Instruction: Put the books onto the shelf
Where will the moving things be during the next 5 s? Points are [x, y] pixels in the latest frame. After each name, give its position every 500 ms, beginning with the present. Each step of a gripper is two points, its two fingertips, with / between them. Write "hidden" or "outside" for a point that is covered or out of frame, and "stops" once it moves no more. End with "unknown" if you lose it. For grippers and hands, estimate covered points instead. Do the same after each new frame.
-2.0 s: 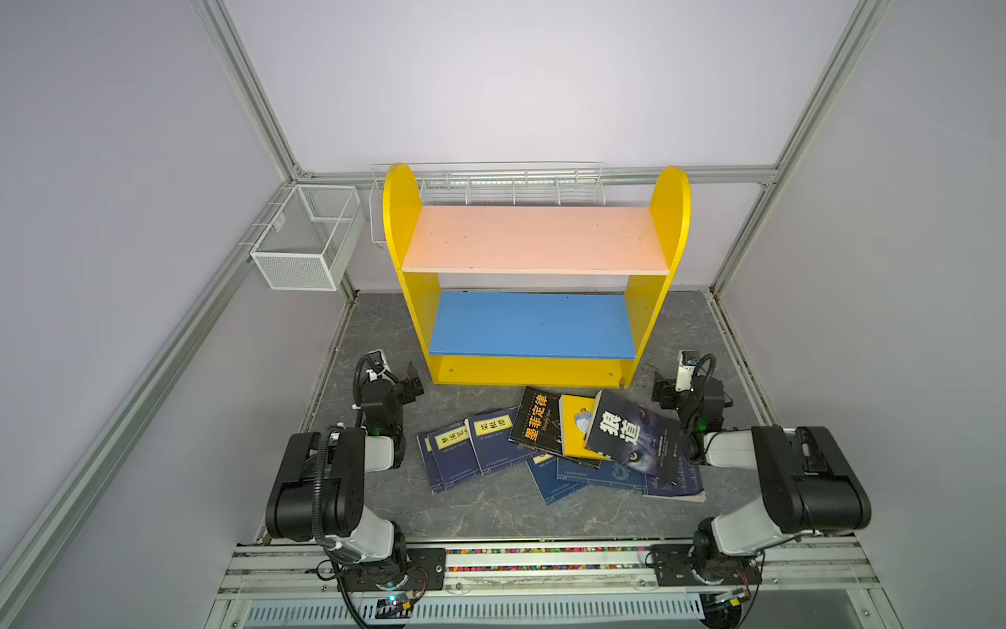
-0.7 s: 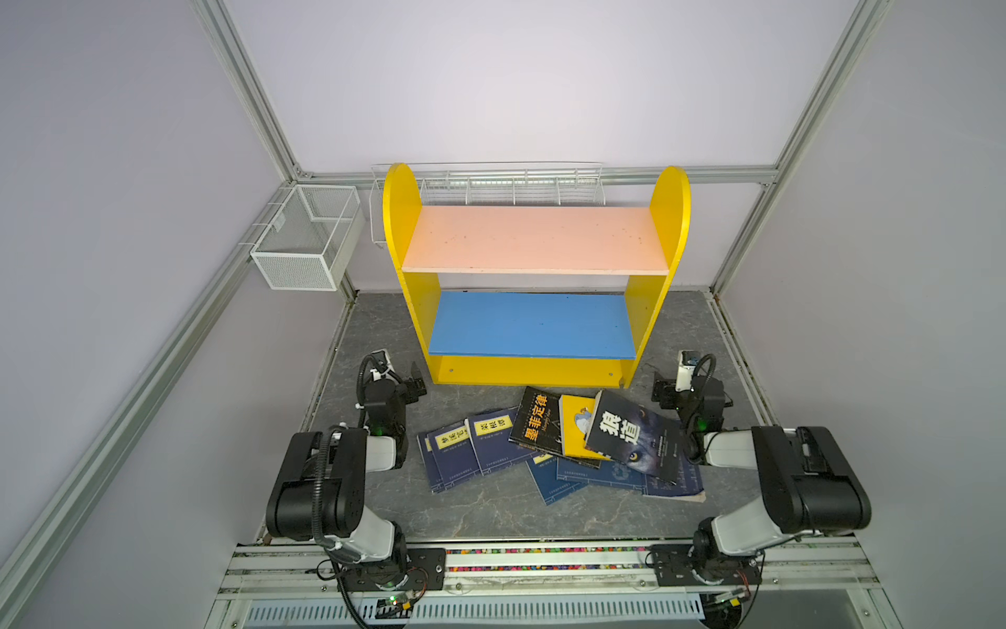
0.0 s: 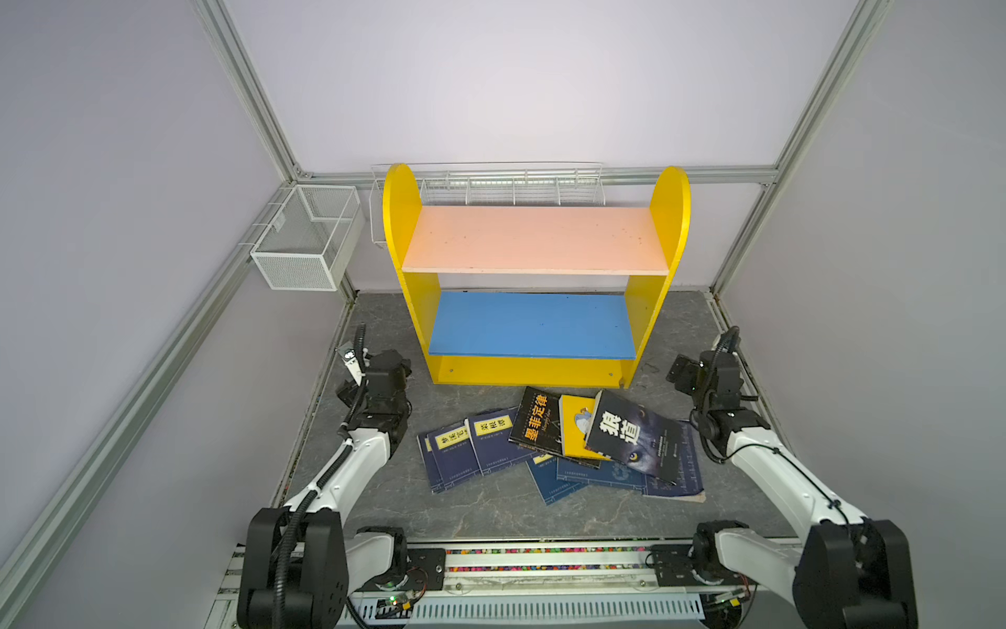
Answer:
dark wolf cover book: [635, 436] [635, 436] [635, 436] [621, 429] [603, 419] [597, 416] [596, 415] [596, 414] [597, 414] [596, 410] [591, 397]
left gripper: [404, 360]/[407, 371] [520, 370]/[517, 390] [582, 405]/[574, 423] [585, 410]/[573, 429] [569, 404]/[558, 423] [561, 399]/[550, 418] [560, 398]/[549, 417] [560, 398]/[549, 417] [560, 398]/[549, 417] [560, 397]/[549, 416] [548, 390]/[539, 405]
right gripper: [677, 357]/[671, 374] [665, 398]/[659, 420] [666, 425]/[664, 449] [652, 427]/[650, 449] [628, 415]/[626, 436] [627, 410]/[625, 432] [629, 406]/[628, 429] [630, 402]/[629, 427] [631, 399]/[628, 423] [632, 397]/[628, 415] [626, 384]/[625, 398]

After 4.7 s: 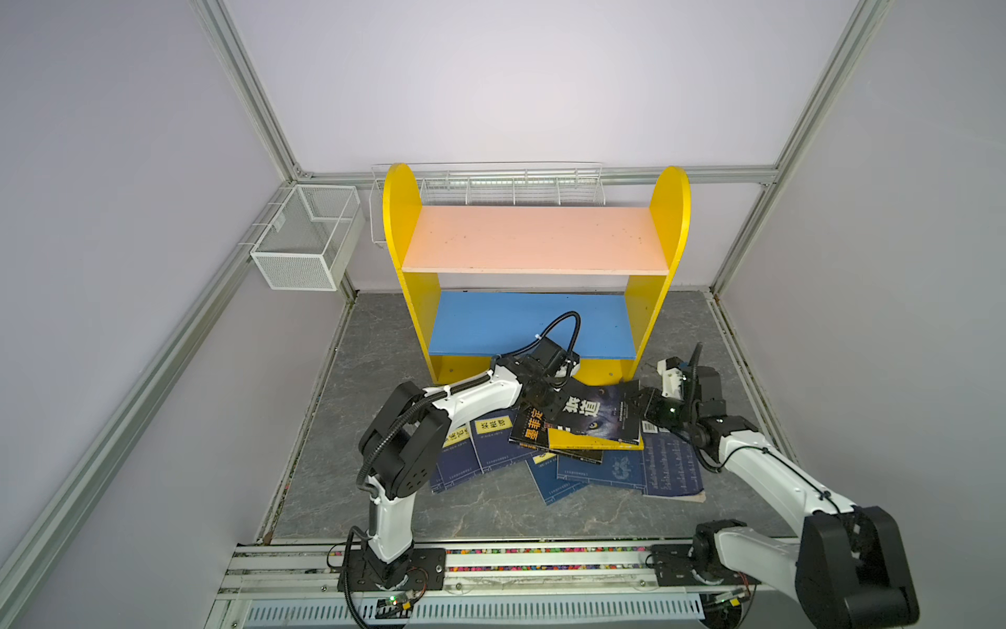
dark wolf cover book: [596, 409] [589, 391] [582, 374] [550, 338] [533, 334] [521, 331] [512, 326] [505, 321] [497, 318] [485, 313] [477, 315]
left gripper: [560, 396]/[549, 415] [543, 386]/[535, 400] [526, 376]/[521, 385] [520, 363]/[516, 371] [512, 358]/[508, 368] [506, 354]/[501, 366] [502, 349]/[497, 362] [499, 347]/[494, 359] [479, 349]/[479, 359] [431, 366]/[439, 380] [407, 379]/[419, 396]
right gripper: [632, 396]/[629, 412] [623, 378]/[623, 391] [615, 360]/[618, 369] [585, 324]/[590, 334] [573, 327]/[577, 336] [567, 333]/[571, 342] [556, 337]/[561, 345] [546, 331]/[551, 339] [535, 322]/[540, 331] [518, 317]/[522, 327] [509, 320]/[511, 332]

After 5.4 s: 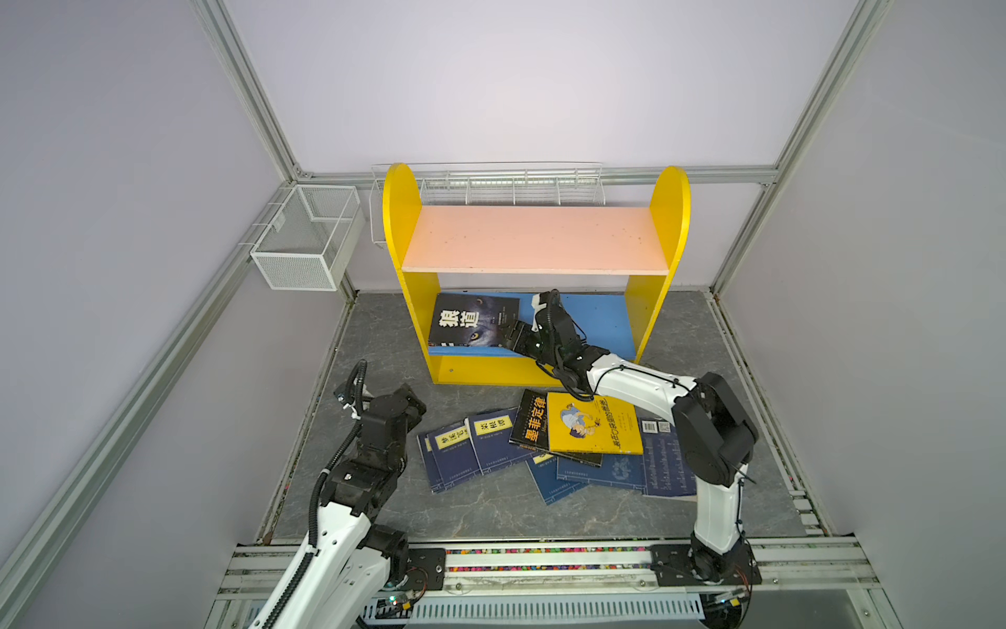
yellow book: [594, 423] [594, 423] [594, 423] [594, 423] [594, 423] [592, 420] [590, 417] [593, 421] [593, 419] [587, 409] [566, 386]
left gripper: [407, 384]/[420, 401] [431, 381]/[440, 403] [523, 399]/[519, 420] [558, 413]/[547, 432] [562, 415]/[549, 435] [562, 413]/[547, 434] [560, 413]/[546, 434] [561, 414]/[548, 434] [561, 414]/[547, 434] [559, 415]/[544, 435] [507, 397]/[501, 417]
right gripper: [506, 326]/[506, 340] [528, 338]/[527, 359] [621, 403]/[618, 423] [627, 422]/[625, 437] [619, 428]/[621, 439] [618, 419]/[622, 429] [619, 413]/[623, 422] [620, 424]/[623, 434] [621, 415]/[624, 424] [614, 402]/[618, 410] [591, 382]/[596, 391]

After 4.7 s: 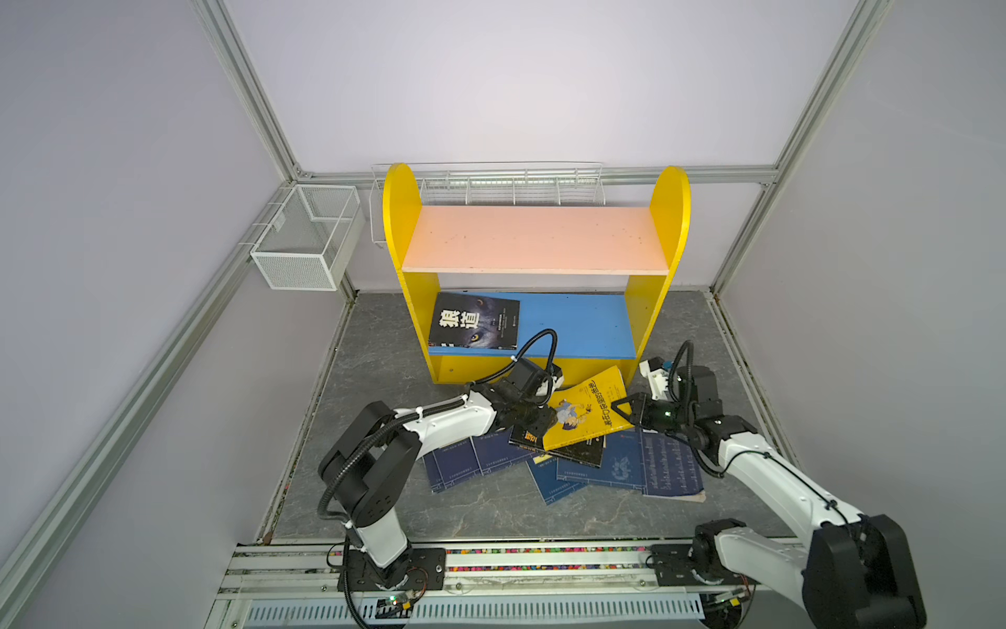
yellow book: [585, 407] [553, 371] [516, 330] [486, 309] [475, 309] [474, 311] [475, 315] stops
left gripper: [556, 417]/[542, 437] [473, 384]/[474, 403] [420, 377]/[428, 395] [414, 386]/[422, 402] [413, 387]/[421, 403] [415, 387]/[423, 404] stops
right gripper: [610, 403]/[615, 410] [578, 369]/[583, 378] [540, 330]/[545, 339] [510, 311]/[515, 320] [498, 309]/[503, 319] [498, 312]/[503, 320] [486, 320]/[491, 329] [491, 323]/[493, 337] [500, 325]/[500, 342] stops

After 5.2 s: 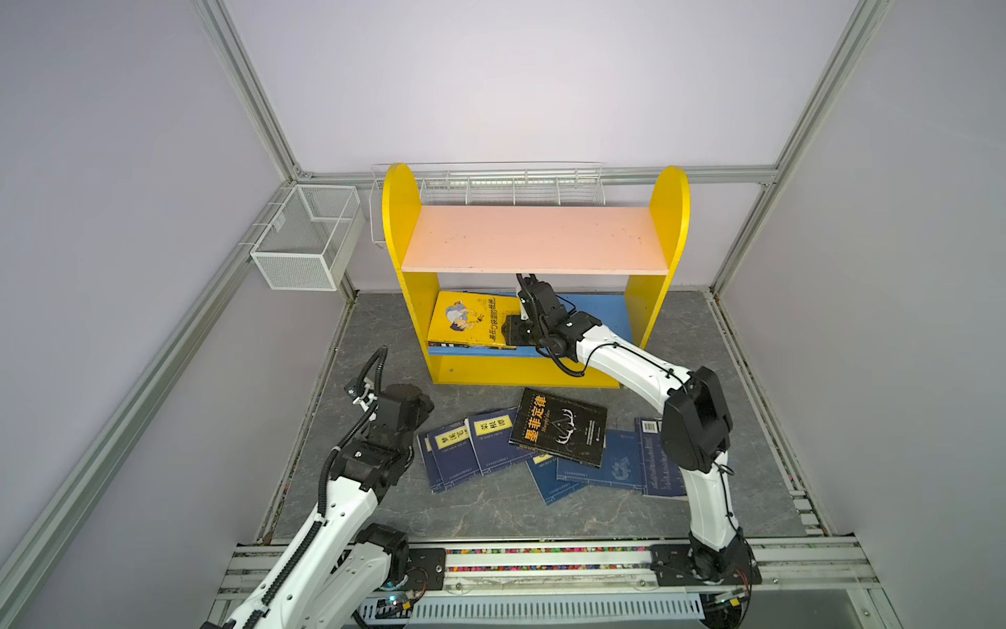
black book with orange title: [560, 426] [560, 426] [560, 426] [560, 426] [560, 426] [558, 428] [552, 429] [549, 428] [555, 410] [558, 387] [555, 363]
left gripper: [420, 387]/[429, 406] [421, 387]/[431, 406] [432, 386]/[442, 407] [479, 397]/[481, 420] [514, 403]/[509, 426] [527, 409]/[517, 432] [533, 414]/[525, 437] [534, 414]/[527, 437] [507, 379]/[502, 403] [499, 374]/[495, 391] [516, 376]/[510, 387]
right gripper: [505, 321]/[505, 340] [503, 322]/[505, 340] [528, 333]/[532, 351] [586, 394]/[588, 414] [606, 415]/[607, 434] [604, 415]/[604, 436] [594, 414]/[594, 436] [591, 406]/[591, 429] [597, 399]/[597, 414] [605, 382]/[605, 392] [596, 360]/[599, 369]

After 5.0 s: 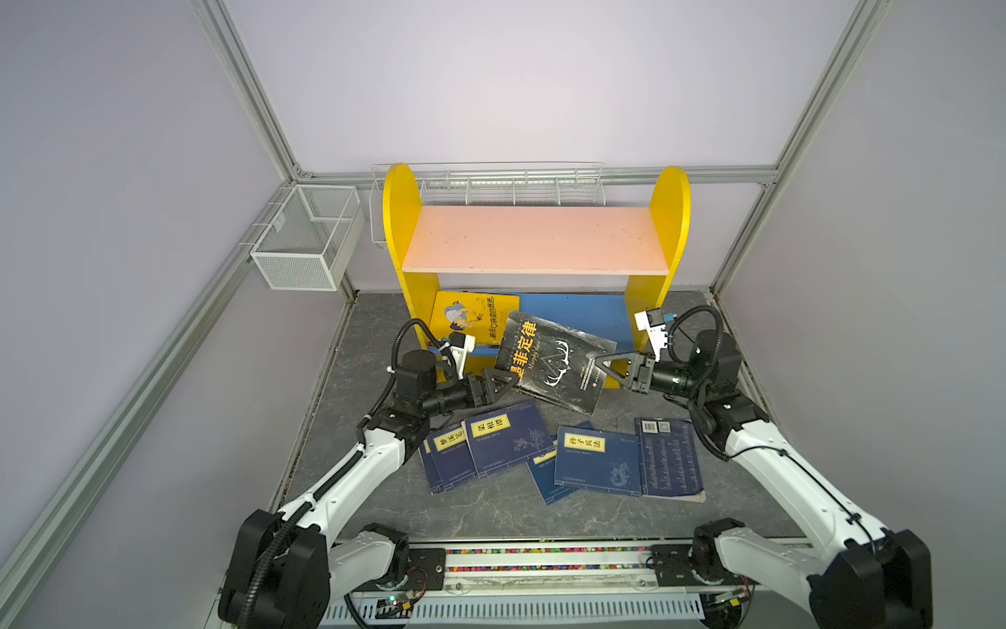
black book with orange title: [555, 362] [552, 362] [538, 350] [529, 342] [522, 336] [515, 330] [496, 318] [473, 305] stops
left gripper: [517, 376]/[511, 387] [517, 366]/[511, 376] [512, 359]/[505, 369] [498, 353]/[494, 364] [479, 350]/[479, 360] [460, 347]/[464, 356] [431, 370]/[439, 384] [399, 401]/[412, 420] stops
right gripper: [596, 359]/[599, 368] [591, 359]/[594, 368] [585, 360]/[589, 368] [576, 357]/[580, 365] [565, 352]/[569, 360] [554, 347]/[559, 355] [534, 333]/[538, 342] [511, 318]/[514, 327] [508, 318]/[512, 327] stops

